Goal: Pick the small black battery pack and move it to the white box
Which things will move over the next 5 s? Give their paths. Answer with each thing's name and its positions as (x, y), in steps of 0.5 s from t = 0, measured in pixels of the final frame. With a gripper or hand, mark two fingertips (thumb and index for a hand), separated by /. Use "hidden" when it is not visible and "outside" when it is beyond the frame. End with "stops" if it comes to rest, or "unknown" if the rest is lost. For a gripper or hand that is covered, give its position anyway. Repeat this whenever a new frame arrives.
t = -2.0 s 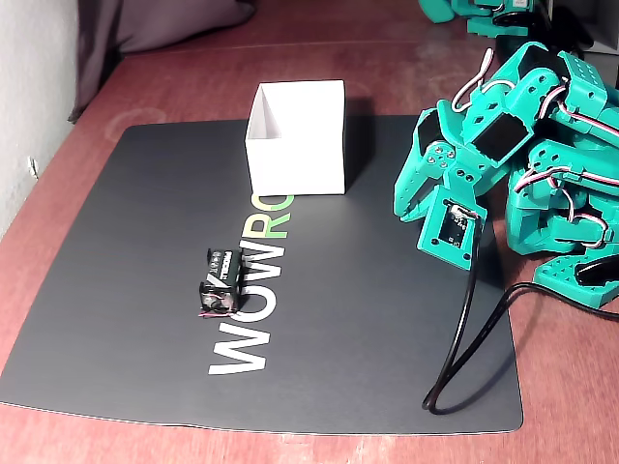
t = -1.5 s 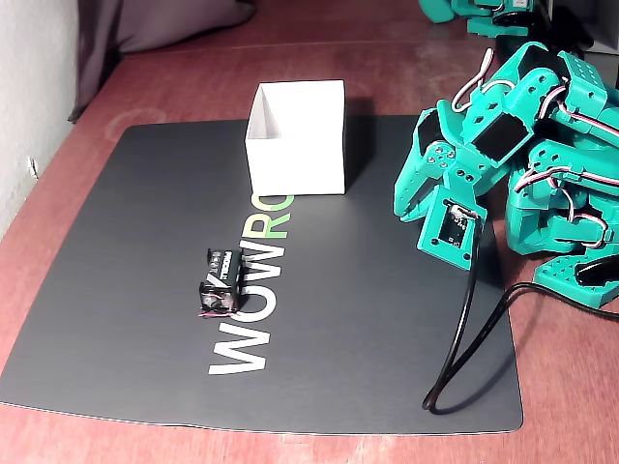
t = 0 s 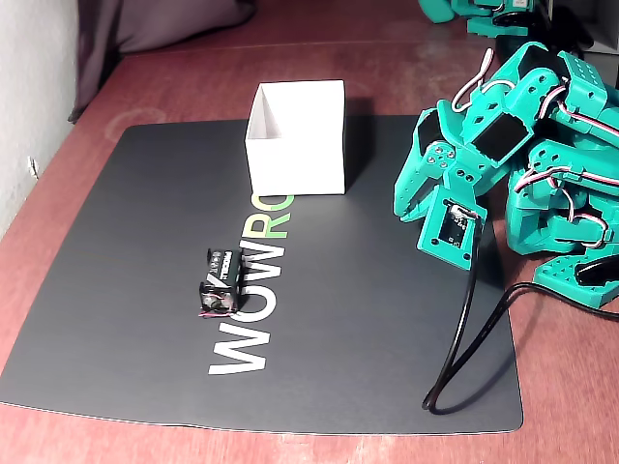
human hand: outside outside (415, 8)/(404, 2) (409, 9)/(401, 1) outside outside outside outside outside outside (294, 3)/(279, 2)
gripper: (390, 217)/(390, 217) (390, 217)/(390, 217) (390, 217)/(390, 217) (375, 215)/(375, 215) (313, 183)/(312, 177) (267, 174)/(268, 150) (255, 213)/(265, 176) (250, 250)/(257, 212) (237, 279)/(240, 240) (245, 288)/(247, 248) (248, 292)/(251, 260)

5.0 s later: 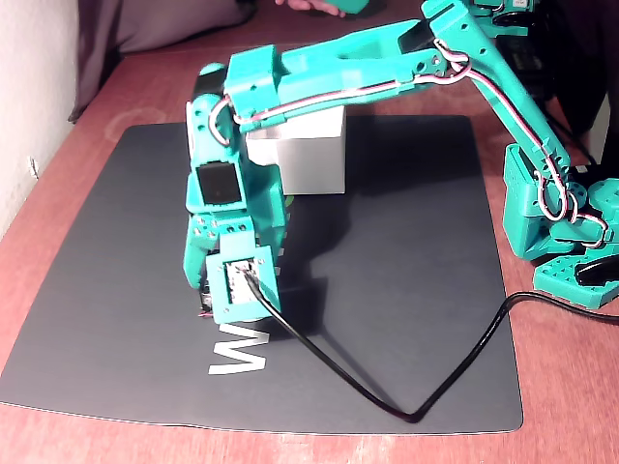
human hand: (294, 3)/(279, 2) (292, 5)/(279, 7) (291, 6)/(278, 10) (292, 7)/(279, 13) (298, 7)/(288, 12) (304, 6)/(294, 12) (309, 5)/(299, 11) (319, 6)/(308, 7) (331, 7)/(321, 1) stops
gripper: (248, 292)/(251, 260) (247, 296)/(247, 264) (248, 300)/(245, 268) (245, 308)/(249, 275) (242, 310)/(245, 287) (243, 309)/(245, 286) (249, 309)/(250, 292) (249, 309)/(250, 292) (248, 305)/(250, 288) (243, 294)/(245, 279) (246, 289)/(246, 274)

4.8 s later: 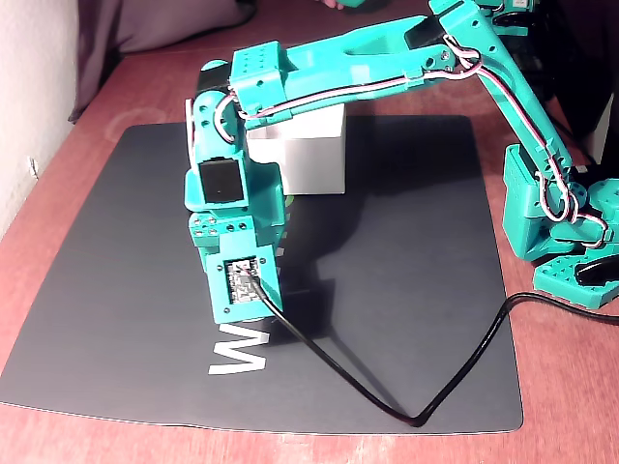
human hand: (332, 5)/(324, 1) (324, 4)/(315, 3) (317, 3)/(306, 4) outside outside outside outside outside outside outside outside
gripper: (245, 294)/(245, 279) (251, 292)/(250, 278) (256, 300)/(255, 285) (256, 290)/(256, 276) (236, 259)/(236, 245) (214, 142)/(218, 129) (262, 65)/(269, 55) (279, 86)/(286, 76) (291, 131)/(297, 121) (302, 156)/(307, 146) (302, 156)/(307, 146)

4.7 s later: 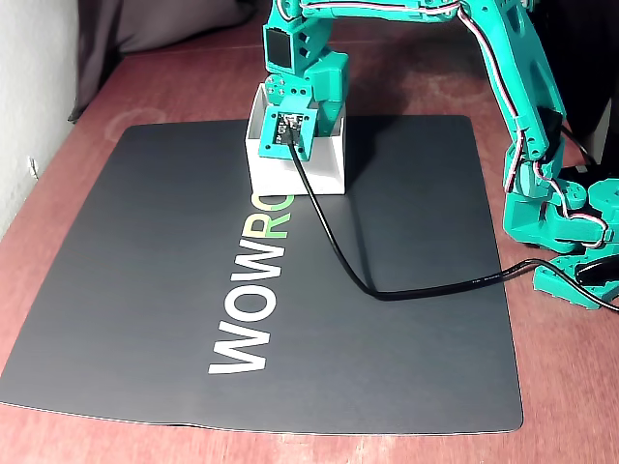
gripper: (302, 156)/(307, 147) (302, 156)/(307, 145) (296, 148)/(301, 137) (248, 135)/(250, 122) (208, 137)/(211, 123) (273, 182)/(279, 169) (343, 207)/(347, 194) (374, 222)/(377, 209) (380, 223)/(380, 209) (386, 220)/(385, 205) (389, 225)/(389, 221)

